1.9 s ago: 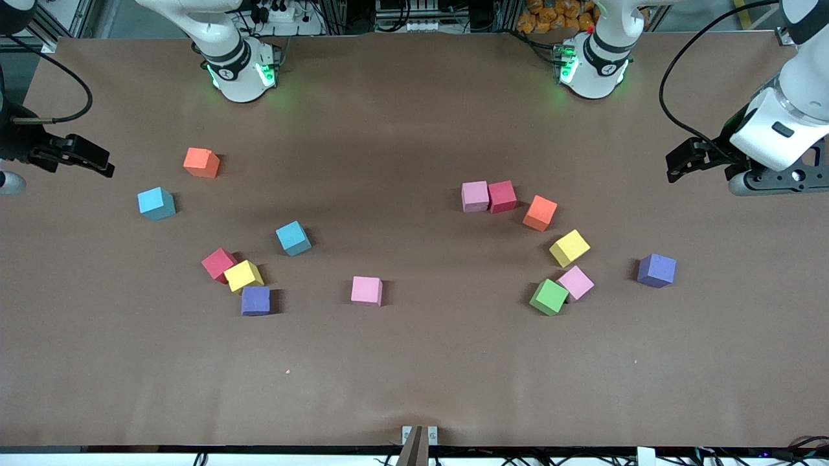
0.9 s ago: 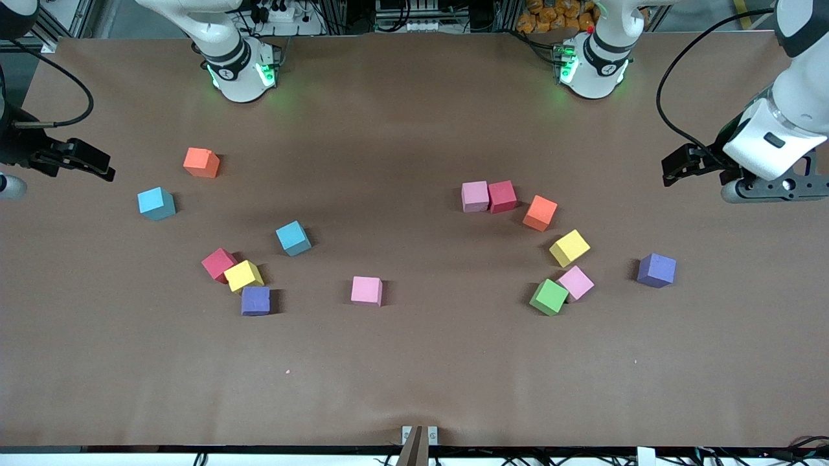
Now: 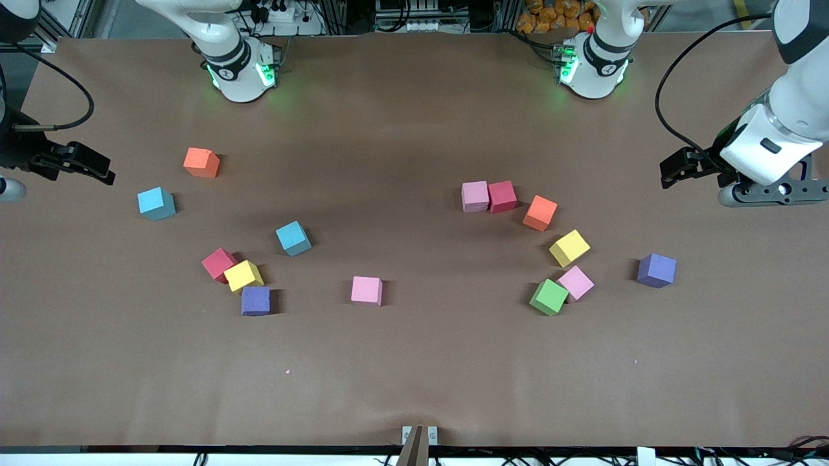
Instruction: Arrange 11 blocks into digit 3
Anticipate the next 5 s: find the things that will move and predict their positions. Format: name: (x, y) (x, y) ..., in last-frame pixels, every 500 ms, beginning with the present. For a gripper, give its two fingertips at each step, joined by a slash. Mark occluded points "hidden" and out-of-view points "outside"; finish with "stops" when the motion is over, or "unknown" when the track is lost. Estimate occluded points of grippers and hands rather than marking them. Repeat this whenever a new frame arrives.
pink block: (475, 195) (475, 195) (475, 195) (475, 195) (475, 195) (475, 195) (475, 195) (475, 195) (472, 193) (447, 179) (423, 165)
robot's left gripper: (665, 185)/(716, 183) (655, 187)/(705, 186) (579, 200)/(625, 196) (504, 209)/(535, 184) (485, 219)/(493, 184) (482, 213)/(483, 180) (484, 214)/(481, 182) (476, 212)/(473, 180) (471, 206)/(469, 184) (451, 199)/(451, 179) (412, 172)/(412, 153)
robot's right gripper: (60, 176)/(111, 180) (60, 177)/(112, 181) (62, 178)/(113, 182) (72, 187)/(122, 191) (144, 237)/(189, 236) (203, 277)/(242, 274) (237, 303)/(273, 300) stops

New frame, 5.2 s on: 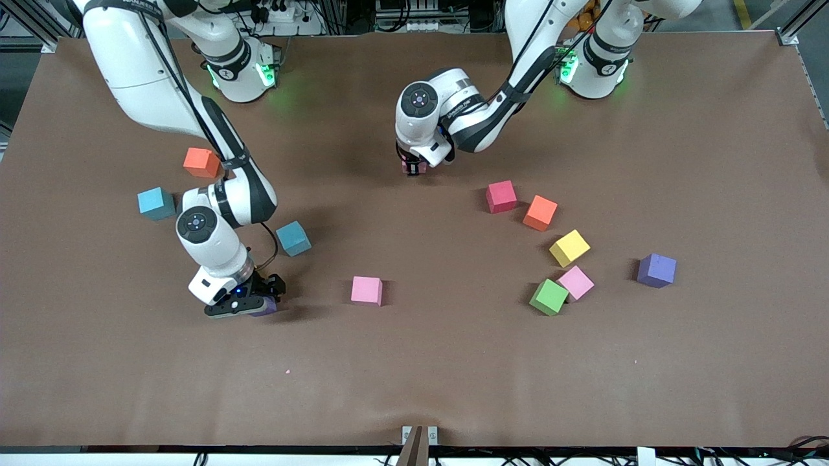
purple block: (262, 302) (261, 298) (260, 295) (264, 283) (279, 254) (292, 229) (298, 223) (305, 217) (332, 198) (370, 171) (381, 157)
robot's left gripper: (410, 171)/(409, 152) (409, 167)/(408, 149) (410, 165)/(410, 147) (411, 165)/(411, 147) (408, 171)/(408, 143) (412, 173)/(412, 143) (451, 213)/(452, 180) (488, 229)/(510, 203) (489, 211)/(521, 197) (487, 204)/(519, 193) (492, 202)/(521, 192)
robot's right gripper: (241, 306)/(276, 300) (247, 303)/(272, 299) (245, 306)/(265, 302) (260, 277)/(281, 268) (286, 245)/(303, 231) (280, 234)/(293, 217) (286, 229)/(300, 212) (290, 227)/(302, 209) (329, 210)/(337, 192) (367, 180)/(369, 164) (379, 164)/(380, 148)

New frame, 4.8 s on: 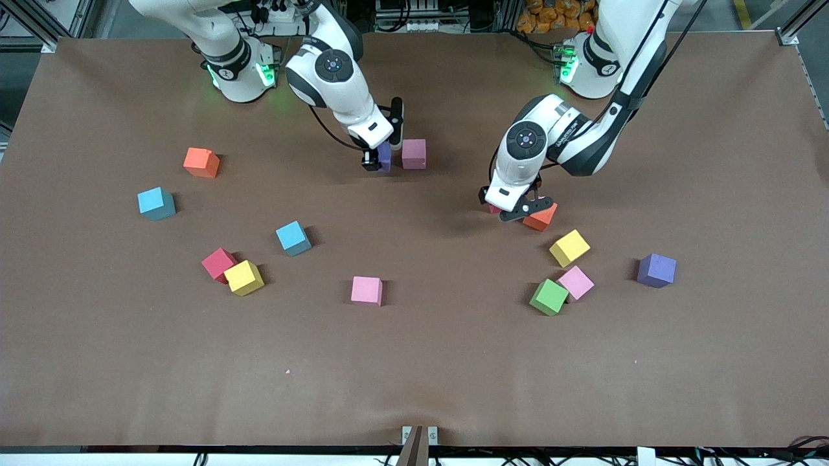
red block: (500, 198) (500, 198) (494, 201) (481, 198) (466, 188) (464, 184) (462, 181) (461, 178) (457, 174) (448, 168) (444, 164)
robot's left gripper: (491, 202)/(522, 192) (490, 204)/(516, 196) (493, 206)/(510, 198) (477, 204)/(489, 190) (466, 195)/(475, 179) (464, 190)/(471, 174) (462, 187)/(468, 171) (464, 187)/(468, 170) (462, 184)/(464, 167) (449, 172)/(450, 155) (447, 172)/(447, 155)
robot's right gripper: (377, 167)/(378, 151) (379, 166)/(380, 151) (381, 165)/(381, 150) (385, 164)/(386, 148) (389, 163)/(389, 147) (389, 162)/(389, 147) (391, 164)/(391, 146) (387, 170)/(388, 142) (368, 165)/(370, 136) (308, 214)/(315, 182) (281, 245)/(279, 213)

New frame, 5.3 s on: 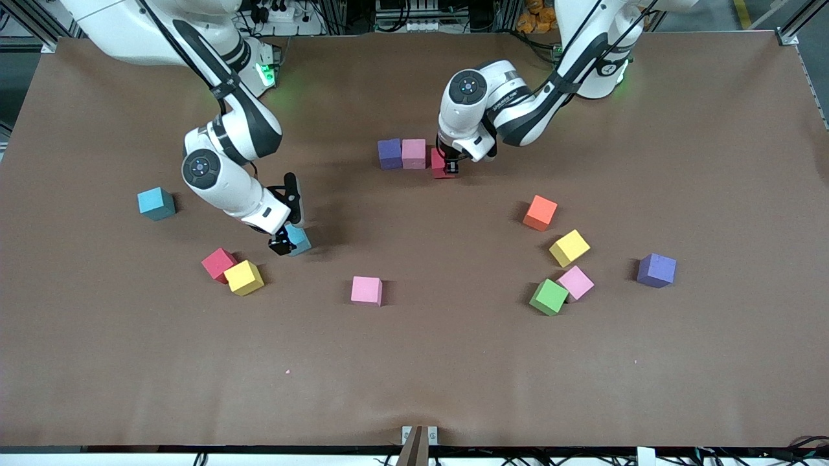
light blue block: (293, 238) (293, 238) (294, 238) (297, 236) (301, 234) (305, 232) (331, 215) (360, 196) (374, 184) (385, 175) (388, 174)
robot's left gripper: (447, 171)/(446, 154) (444, 165)/(443, 149) (444, 162)/(443, 146) (441, 159)/(440, 142) (441, 159)/(440, 143) (441, 159)/(440, 143) (441, 160)/(440, 142) (438, 163)/(438, 134) (435, 157)/(437, 129) (465, 182)/(468, 152) (517, 218)/(525, 186)
robot's right gripper: (292, 247)/(288, 216) (296, 254)/(290, 223) (297, 253)/(291, 226) (290, 254)/(287, 236) (291, 255)/(291, 237) (294, 242)/(303, 224) (320, 215)/(337, 204) (351, 195)/(370, 194) (371, 179)/(389, 180) (377, 170)/(395, 172) (379, 171)/(396, 173)

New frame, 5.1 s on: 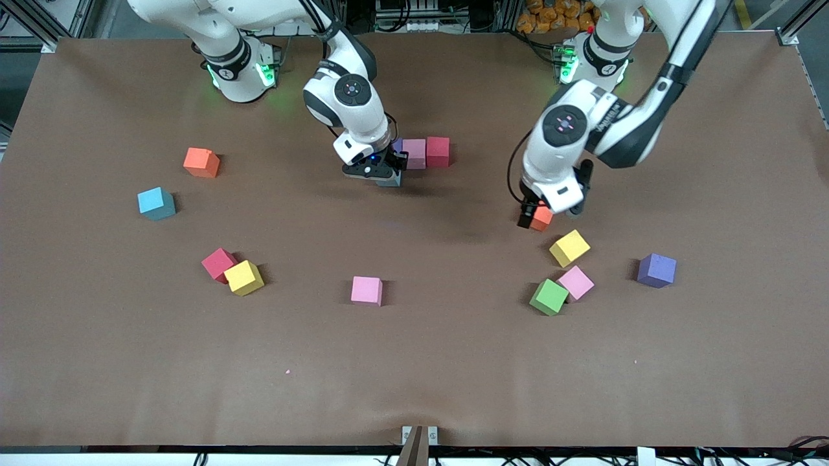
orange block: (540, 214) (540, 214) (540, 214) (540, 214) (540, 214) (540, 217) (538, 226) (534, 233) (520, 236) (512, 239) (512, 241)
robot's left gripper: (523, 222)/(532, 189) (532, 225)/(545, 195) (533, 226)/(546, 195) (534, 228)/(547, 198) (534, 228)/(547, 199) (531, 228)/(544, 201) (535, 236)/(544, 216) (528, 242)/(539, 222) (507, 242)/(521, 223) (503, 243)/(522, 228) (502, 244)/(524, 232)

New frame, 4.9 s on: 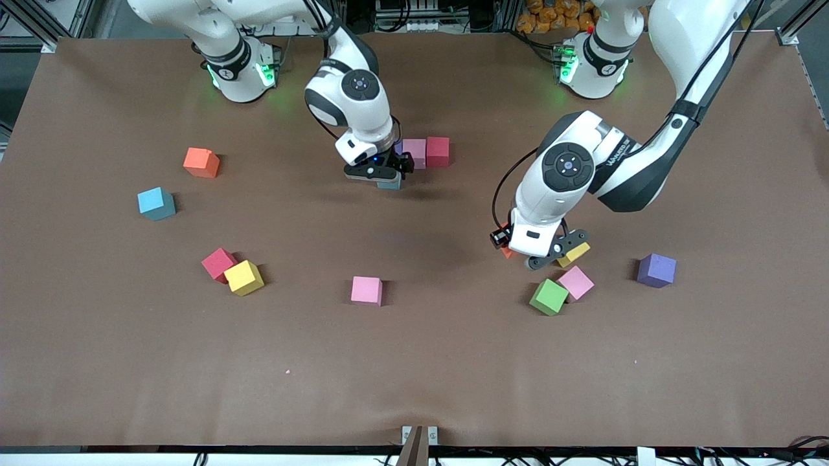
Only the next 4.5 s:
robot's right gripper: (370, 174)/(402, 177) (343, 193)/(379, 195) (304, 260)/(340, 263) (317, 292)/(353, 291) (343, 293)/(379, 288) (343, 296)/(378, 291) (344, 297)/(380, 293) (347, 295)/(381, 291) (354, 297)/(377, 296) (349, 283)/(373, 281)

